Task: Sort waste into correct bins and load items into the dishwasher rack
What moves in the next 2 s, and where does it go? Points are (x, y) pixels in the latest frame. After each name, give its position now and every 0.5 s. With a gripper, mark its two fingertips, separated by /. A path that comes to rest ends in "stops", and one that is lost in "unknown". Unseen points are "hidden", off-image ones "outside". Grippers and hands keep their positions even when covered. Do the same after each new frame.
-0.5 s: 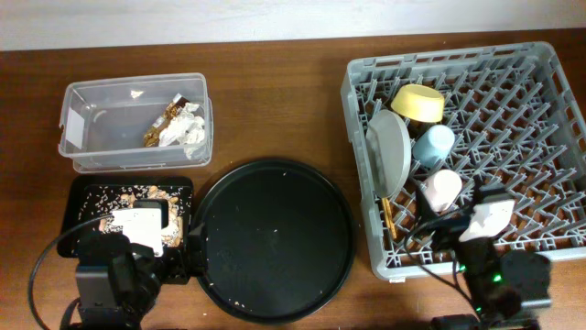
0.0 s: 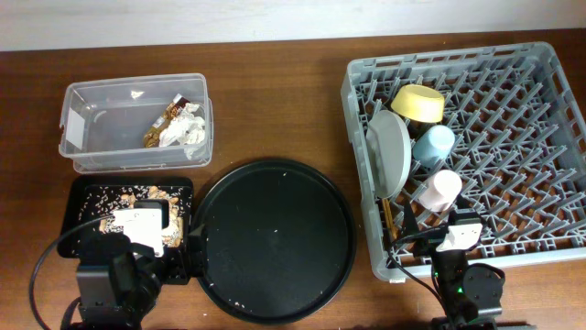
robot's left gripper: (153, 226)/(206, 227) (151, 227)/(204, 228) (156, 200)/(208, 206) (163, 208)/(213, 214) (163, 208)/(213, 214)

